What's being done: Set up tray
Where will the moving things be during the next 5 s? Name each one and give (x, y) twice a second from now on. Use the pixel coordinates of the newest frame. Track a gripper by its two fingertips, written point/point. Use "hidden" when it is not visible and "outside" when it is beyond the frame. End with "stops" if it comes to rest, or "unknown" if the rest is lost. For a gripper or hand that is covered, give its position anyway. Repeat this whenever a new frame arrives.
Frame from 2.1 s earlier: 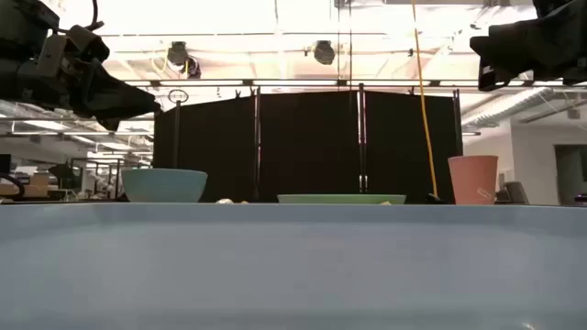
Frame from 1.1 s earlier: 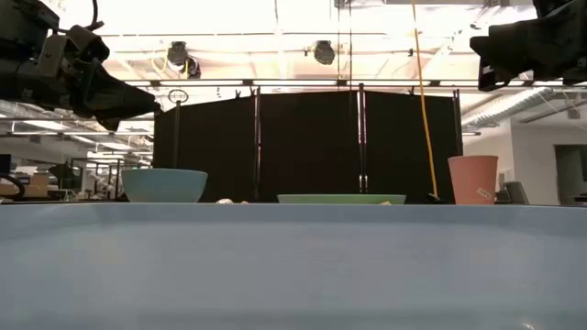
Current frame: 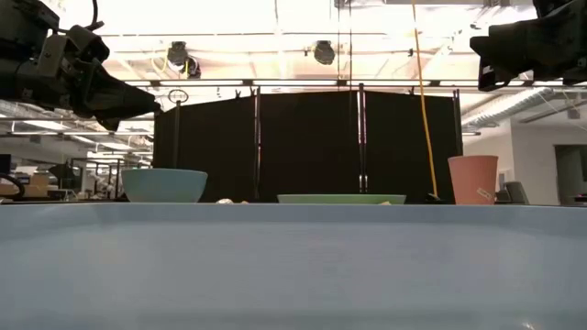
robot's left gripper: (162, 95)/(158, 87) (165, 69)/(161, 60) (165, 76)/(162, 69) (164, 90)/(161, 83) (164, 88)/(161, 81) (164, 88)/(161, 80) (164, 90)/(161, 82) (163, 95)/(160, 87) (161, 99)/(156, 91) stops
robot's right gripper: (490, 43)/(474, 52) (490, 16)/(475, 27) (448, 27)/(446, 36) (465, 47)/(475, 48) (450, 34)/(457, 38) (436, 26)/(438, 35) (465, 58)/(470, 59) (458, 129)/(465, 127) (477, 142)/(489, 138) (476, 164)/(489, 161) (480, 166)/(485, 164)

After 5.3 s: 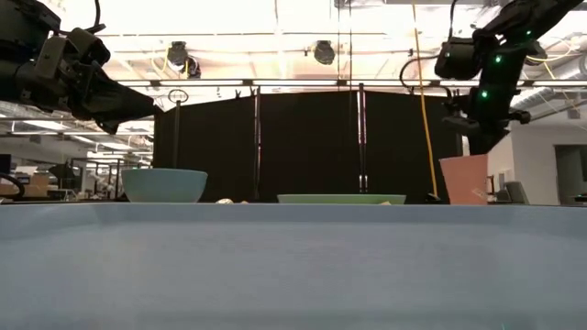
pink cup: (465, 182) (425, 141) (414, 102) (443, 132) (464, 169) (463, 167) (456, 170) (447, 170) stops
robot's right gripper: (472, 160)/(472, 159) (435, 120)/(435, 120) (411, 83)/(411, 83) (451, 120)/(451, 120) (457, 146)/(457, 146) (456, 142)/(456, 142) (456, 137)/(456, 142) (428, 98)/(429, 113) (394, 49)/(397, 59) (389, 89)/(395, 94) (382, 117)/(389, 121)

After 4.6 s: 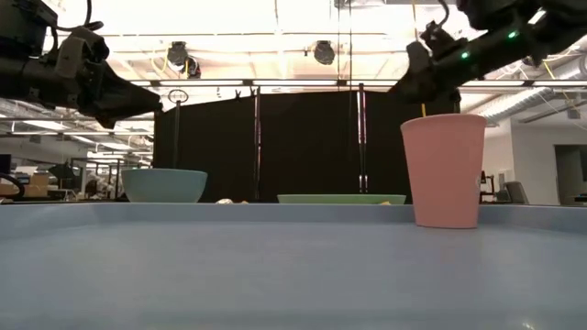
robot's right gripper: (385, 95)/(392, 99) (382, 119)/(389, 123) (381, 116)/(388, 120) (390, 147)/(397, 149) (396, 176)/(404, 178) (395, 184)/(403, 187) (391, 201)/(399, 203) (387, 188)/(395, 190) (386, 188)/(395, 190) (381, 191)/(389, 194) (385, 200)/(392, 202)

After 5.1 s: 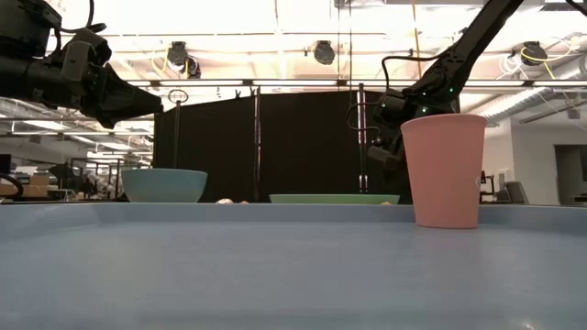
green plate: (335, 201) (337, 190) (325, 121) (326, 23) (356, 4) (298, 37) (246, 73) (216, 115) (185, 157) (160, 194) (160, 209)
robot's right gripper: (383, 200)/(389, 201) (372, 185)/(372, 185) (355, 124)/(355, 124) (330, 66)/(330, 66) (312, 37)/(312, 37) (294, 93)/(294, 93) (267, 131)/(267, 131) (257, 153)/(257, 153) (251, 168)/(251, 169) (240, 156)/(244, 165) outside/(272, 10)

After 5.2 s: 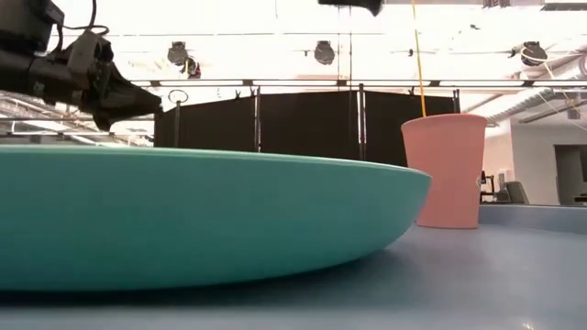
blue bowl: hidden hidden hidden hidden hidden hidden hidden hidden hidden (181, 148) (169, 92)
robot's left gripper: (164, 97)/(164, 89) (151, 112)/(156, 107) (131, 128)/(139, 127) (116, 144)/(127, 142) (121, 158)/(131, 156) (126, 172)/(136, 171) (128, 169)/(138, 168) (138, 168)/(148, 166) (137, 180)/(146, 178) (149, 167)/(149, 167) (174, 103)/(174, 103)
robot's right gripper: outside (393, 36)/(398, 37) (425, 48)/(430, 50) (434, 54)/(438, 55) stops

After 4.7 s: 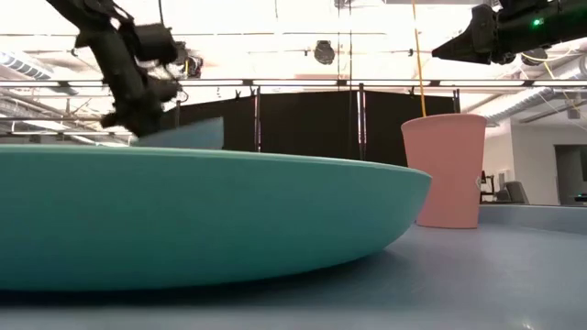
blue bowl: (181, 148) (161, 55) (140, 57) (128, 84) (132, 99) (142, 98) (152, 96) (179, 118) (187, 123) stops
robot's left gripper: (160, 142)/(161, 142) (173, 85)/(173, 84) (190, 67)/(190, 66) (185, 121)/(184, 120) (205, 119)/(205, 119) (221, 113)/(221, 112) (224, 128)/(224, 127) (232, 130)/(226, 123) (277, 31)/(273, 23) (248, 41)/(247, 36) (207, 69)/(207, 64)
robot's right gripper: (434, 53)/(438, 56) (434, 53)/(439, 56) (434, 53)/(439, 56) (434, 53)/(438, 56) (433, 54)/(438, 58) (433, 54)/(438, 58) (433, 54)/(438, 58) (433, 54)/(438, 58) (433, 54)/(438, 58) (432, 50)/(436, 54) (422, 59)/(425, 64)

